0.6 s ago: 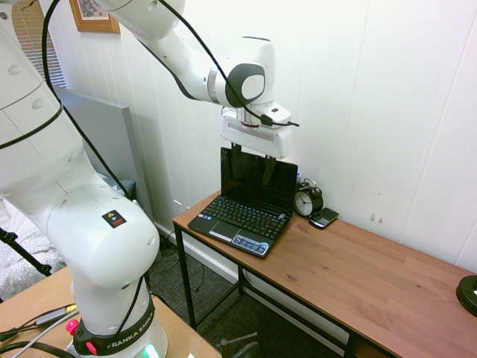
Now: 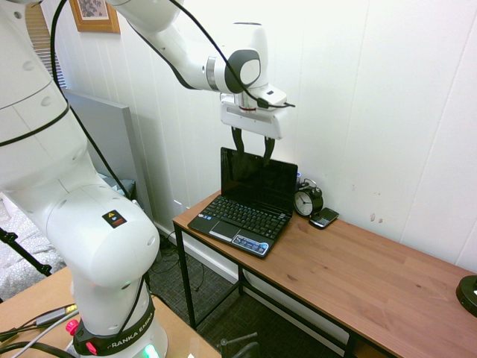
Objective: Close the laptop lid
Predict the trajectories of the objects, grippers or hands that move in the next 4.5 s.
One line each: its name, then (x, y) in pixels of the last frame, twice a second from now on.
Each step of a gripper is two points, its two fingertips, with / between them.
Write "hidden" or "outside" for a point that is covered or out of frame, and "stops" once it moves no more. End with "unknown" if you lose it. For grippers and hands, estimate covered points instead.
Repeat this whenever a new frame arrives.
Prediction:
black laptop: (246, 203) (246, 203) (246, 203) (246, 203) (244, 206) (243, 209) (242, 213) (241, 217) (240, 222) (239, 225)
gripper: (266, 161)/(244, 153) (275, 147)/(256, 141) (275, 158)/(256, 151) (270, 159)/(258, 155) (263, 160)/(258, 158) (252, 165)/(252, 165) (243, 187)/(243, 187) (238, 203)/(238, 203) (236, 216)/(236, 216) unknown

